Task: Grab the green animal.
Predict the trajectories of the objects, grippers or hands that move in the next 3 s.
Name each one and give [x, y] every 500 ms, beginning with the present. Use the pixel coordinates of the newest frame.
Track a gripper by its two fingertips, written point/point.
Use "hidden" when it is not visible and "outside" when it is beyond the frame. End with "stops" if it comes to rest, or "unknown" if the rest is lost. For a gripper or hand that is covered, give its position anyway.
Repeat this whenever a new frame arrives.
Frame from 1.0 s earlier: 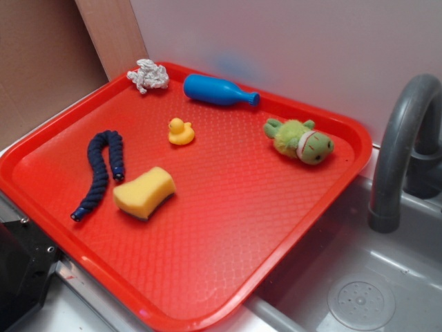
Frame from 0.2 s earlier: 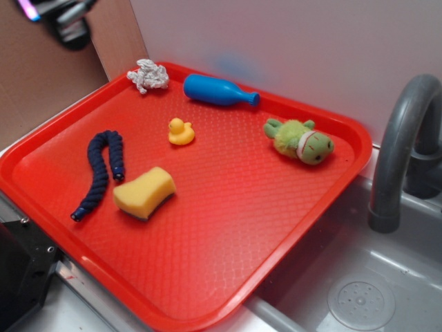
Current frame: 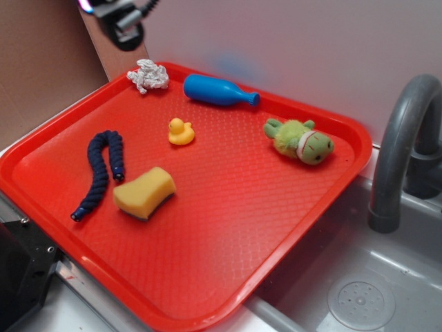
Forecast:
green plush animal: [299, 141] [299, 141] [299, 141] [299, 141] [264, 126] [219, 107] [175, 88]
black robot gripper: [131, 48]/[122, 8] [190, 76]/[188, 28] [229, 121]/[235, 70] [265, 163]/[277, 109] [250, 153]/[255, 105] [221, 130]/[217, 90] [192, 108]/[178, 75]

